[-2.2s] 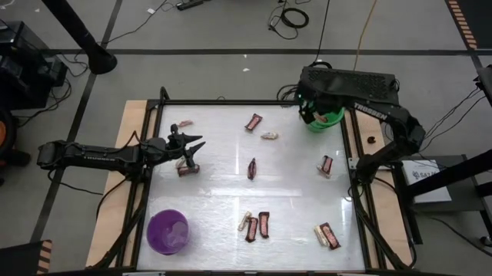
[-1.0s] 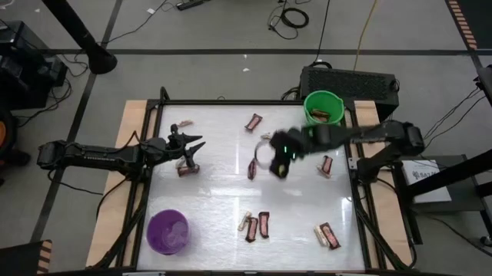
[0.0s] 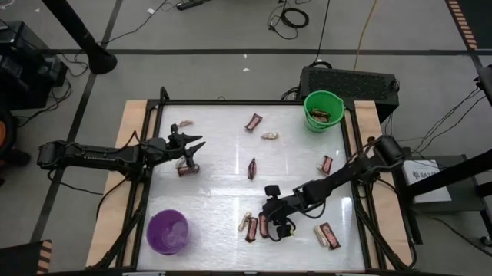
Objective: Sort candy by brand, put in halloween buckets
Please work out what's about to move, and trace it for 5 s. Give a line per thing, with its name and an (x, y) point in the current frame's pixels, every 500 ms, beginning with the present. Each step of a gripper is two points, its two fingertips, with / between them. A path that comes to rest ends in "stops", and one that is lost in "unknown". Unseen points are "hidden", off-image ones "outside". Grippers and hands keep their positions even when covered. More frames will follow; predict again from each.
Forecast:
brown Snickers bar: (264, 225) (264, 224) (264, 223) hidden hidden hidden hidden hidden (324, 118) hidden hidden
robot's right gripper: (264, 220)/(262, 214) (268, 218)/(266, 212) (267, 216)/(267, 215) (266, 207)/(266, 207) (283, 187)/(283, 187) (300, 129)/(300, 129) (324, 94)/(324, 94) (327, 100)/(329, 98) (302, 123)/(307, 119) (314, 153)/(319, 150) (324, 163)/(335, 158)

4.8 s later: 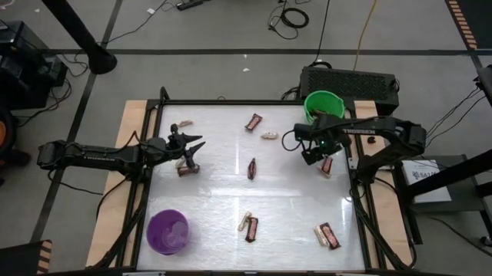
brown Snickers bar: (327, 165) (328, 165) (327, 165) (320, 156) (310, 134) (315, 125) (323, 119) stops
robot's left gripper: (203, 137)/(206, 142) (203, 137)/(206, 142) (203, 137)/(206, 142) (203, 137)/(206, 142) (203, 137)/(206, 142) (203, 137)/(206, 142) (203, 137)/(206, 142) (203, 137)/(206, 142) (203, 136)/(205, 142) (188, 122)/(193, 126) (187, 122)/(192, 126)
robot's right gripper: (324, 158)/(332, 154) (324, 166)/(336, 162) (325, 167)/(333, 164) (319, 159)/(324, 156) (304, 138)/(310, 136) (317, 104)/(323, 101) (319, 102)/(327, 99) (291, 108)/(302, 104) (238, 136)/(245, 126) (202, 168)/(204, 157) (195, 176)/(196, 166)

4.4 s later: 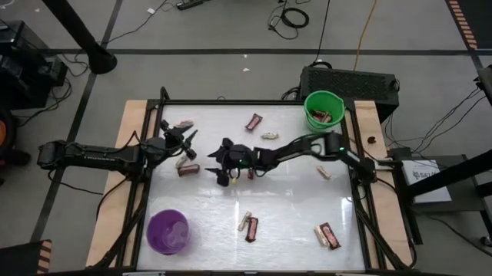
brown Snickers bar: (188, 170) (189, 169) (190, 168) (191, 167) hidden hidden hidden hidden (321, 114) hidden hidden
robot's right gripper: (205, 167)/(208, 155) (195, 177)/(196, 165) (196, 170)/(196, 169) (201, 167)/(201, 167) (223, 165)/(223, 165) (233, 163)/(233, 163) (249, 142)/(249, 142) (295, 110)/(295, 110) (328, 102)/(328, 102) (330, 109)/(332, 108) (311, 142)/(316, 140)

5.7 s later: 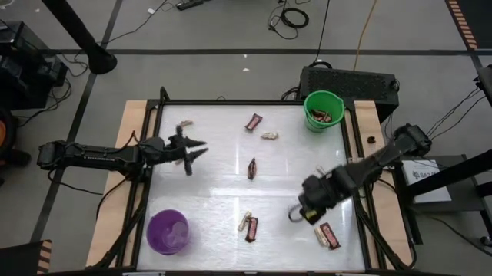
brown Snickers bar: (330, 235) (330, 235) (330, 235) (330, 235) (329, 235) (329, 235) (328, 230) (320, 197) (318, 147) (330, 109) hidden
robot's right gripper: (318, 210)/(322, 206) (323, 227)/(328, 223) (332, 239)/(338, 236) (332, 241)/(337, 238) (335, 244)/(340, 240) (334, 244)/(338, 240) (337, 244)/(337, 243) (321, 207)/(321, 207) (318, 145)/(318, 145) (329, 115)/(329, 115) (324, 107)/(328, 107)

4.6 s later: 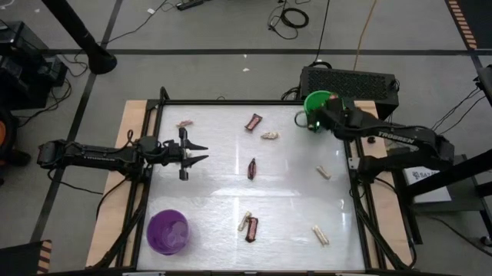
brown Snickers bar: (331, 103) hidden hidden (320, 114) (320, 114) (320, 114) (320, 114) (320, 114) (320, 114) (320, 114) hidden
brown Snickers bar: (252, 169) (252, 169) (252, 169) (252, 169) (252, 169) (251, 172) (251, 171) (252, 171) (274, 144) (287, 128) hidden
robot's right gripper: (328, 112)/(329, 112) (322, 106)/(327, 106) (275, 117)/(280, 115) (253, 170)/(256, 165) (247, 175)/(249, 170) (248, 179)/(249, 174) (247, 180)/(248, 174) (248, 177)/(249, 176) (260, 157)/(260, 157) (302, 114)/(302, 114) (320, 100)/(321, 99)

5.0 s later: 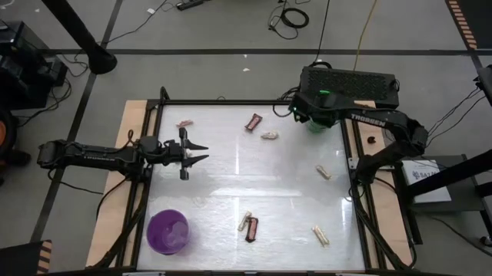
brown Snickers bar: (253, 122) (253, 122) (253, 122) hidden (255, 120) hidden hidden hidden hidden hidden (318, 112)
robot's right gripper: (320, 100)/(321, 99) (316, 98)/(320, 96) (255, 114)/(260, 110) (245, 130)/(249, 126) (250, 128)/(253, 124) (255, 124)/(255, 124) (290, 102)/(290, 102) (318, 98)/(318, 98) (318, 101)/(320, 100) (279, 130)/(282, 128) (262, 180)/(263, 176)

